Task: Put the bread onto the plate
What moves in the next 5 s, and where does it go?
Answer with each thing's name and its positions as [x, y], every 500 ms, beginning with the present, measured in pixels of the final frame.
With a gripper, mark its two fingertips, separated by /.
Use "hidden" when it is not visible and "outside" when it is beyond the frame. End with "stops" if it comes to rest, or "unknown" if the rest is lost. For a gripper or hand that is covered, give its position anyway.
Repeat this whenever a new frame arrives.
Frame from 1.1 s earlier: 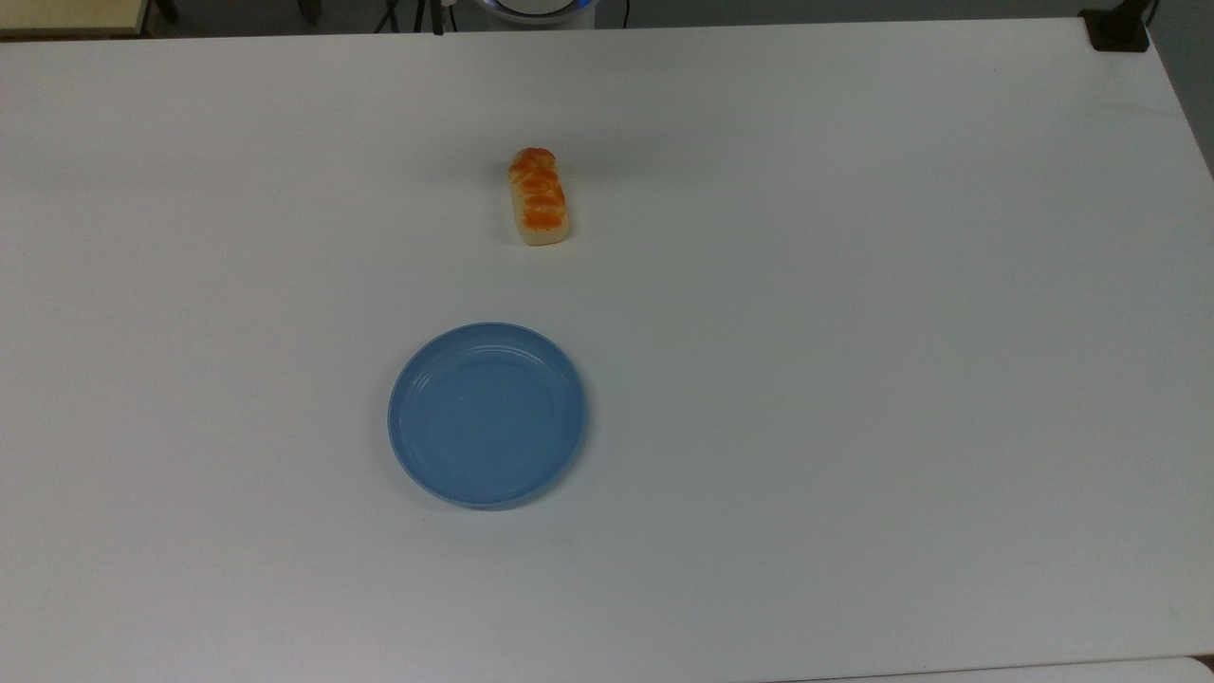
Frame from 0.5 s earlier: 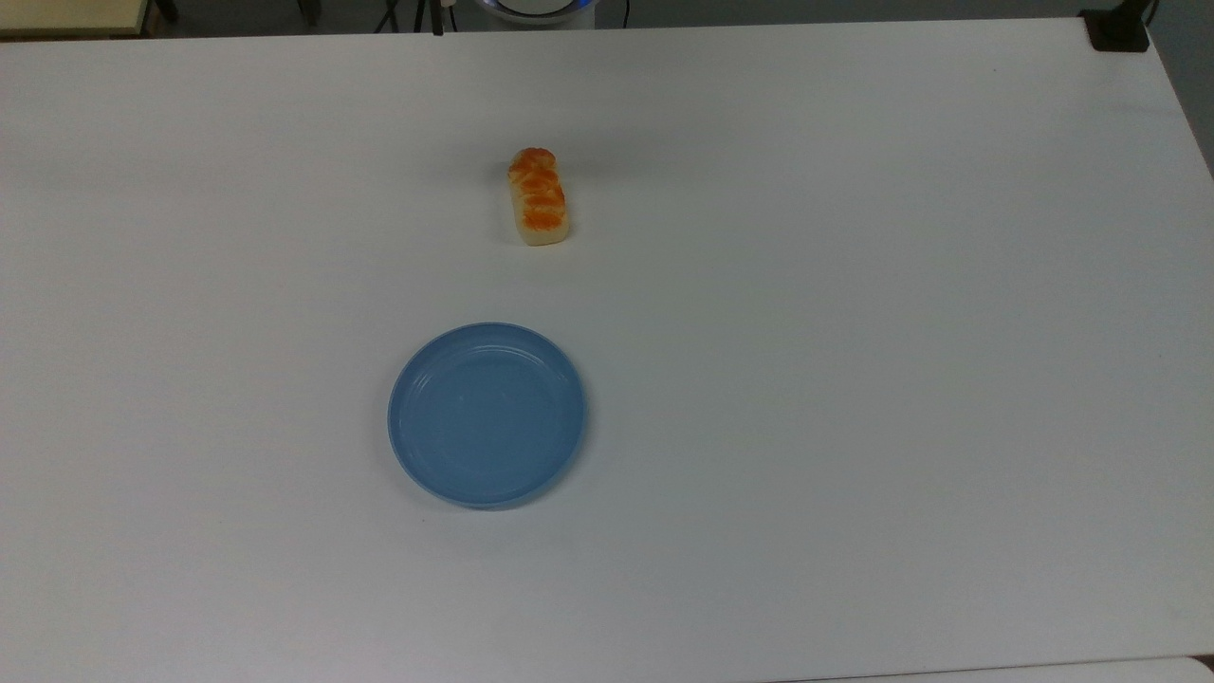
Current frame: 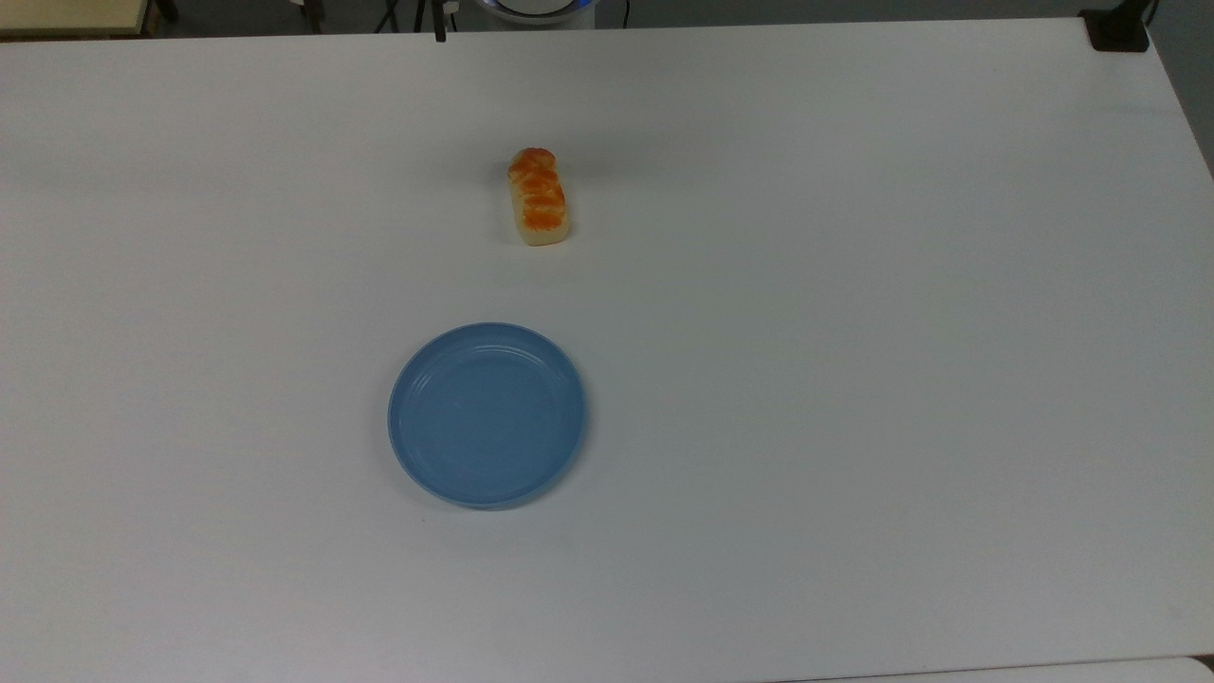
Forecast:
golden bread loaf: [539, 195] [539, 195] [539, 195] [539, 195] [539, 195] [539, 195] [540, 195] [545, 195] [549, 201] [528, 227] [483, 275]
gripper: [323, 38]/[434, 41] [327, 40]/[438, 42] [325, 36]/[434, 37] outside [384, 55]/[477, 45] [448, 118]/[529, 103] [502, 187]/[577, 171] [531, 209]/[600, 196] [548, 212]/[572, 208] [522, 217]/[530, 216] [484, 276]/[493, 277]

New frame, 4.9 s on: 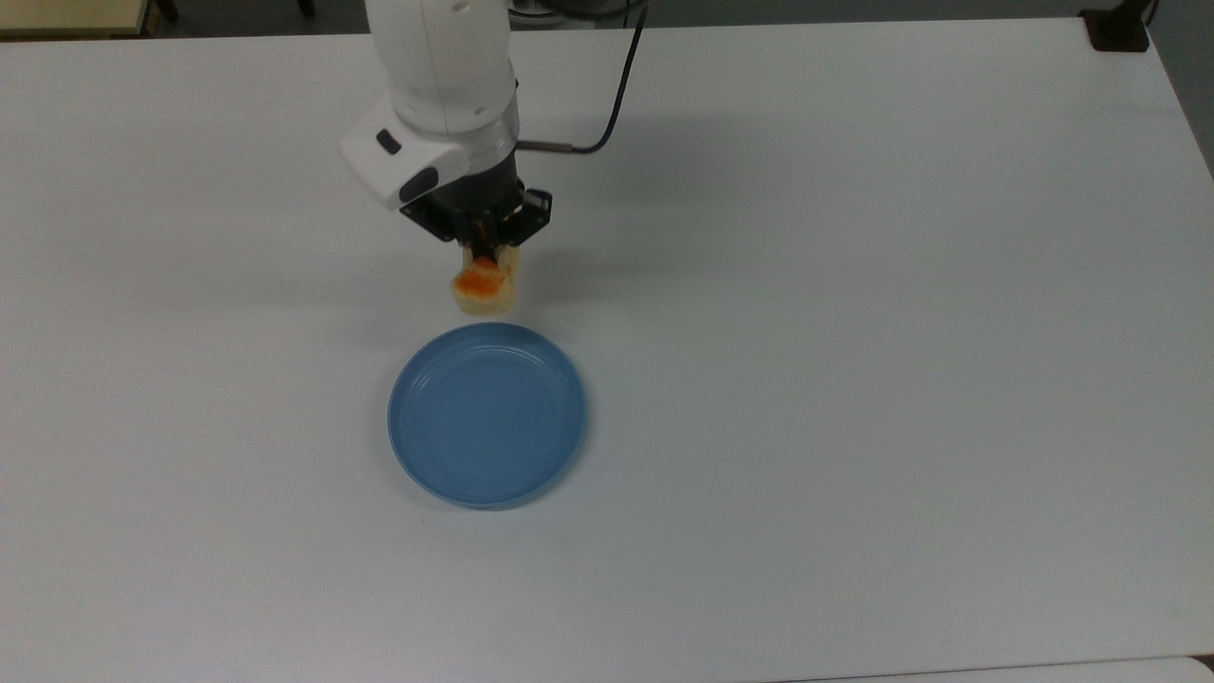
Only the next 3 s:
golden bread loaf: [488, 262] [460, 343] [497, 406] [482, 412] stops
gripper: [488, 264]/[497, 264] [460, 346]/[469, 348] [504, 411]/[512, 414] [481, 422]/[523, 436] [394, 327]/[484, 362] [332, 85]/[432, 119] [320, 28]/[429, 44]

